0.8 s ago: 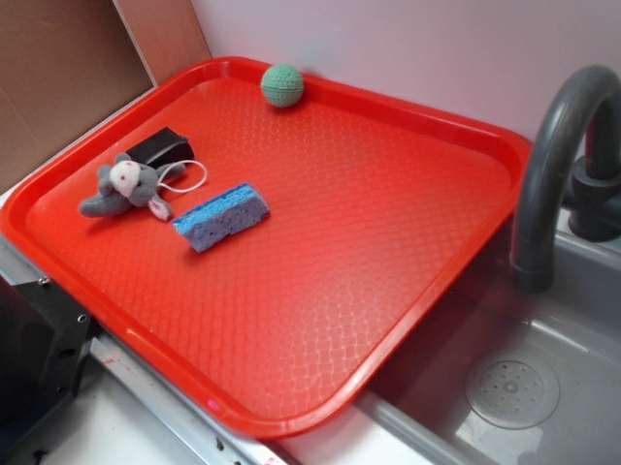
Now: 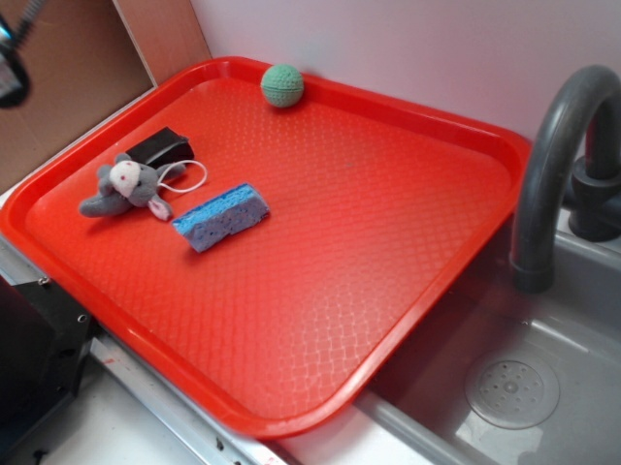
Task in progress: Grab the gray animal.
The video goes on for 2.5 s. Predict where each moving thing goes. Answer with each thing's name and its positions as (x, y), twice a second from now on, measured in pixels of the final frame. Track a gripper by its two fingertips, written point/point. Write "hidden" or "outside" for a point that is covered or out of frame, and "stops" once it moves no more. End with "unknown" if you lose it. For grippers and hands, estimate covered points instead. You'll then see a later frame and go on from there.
gray plush animal: (128, 189) (128, 189) (128, 189) (124, 196) (121, 200) (118, 185)
robot's right gripper: (5, 53)/(24, 84) (96, 94)/(106, 137) (119, 140)/(125, 186) (123, 169)/(127, 216) (122, 191)/(125, 227) (112, 172)/(125, 199)

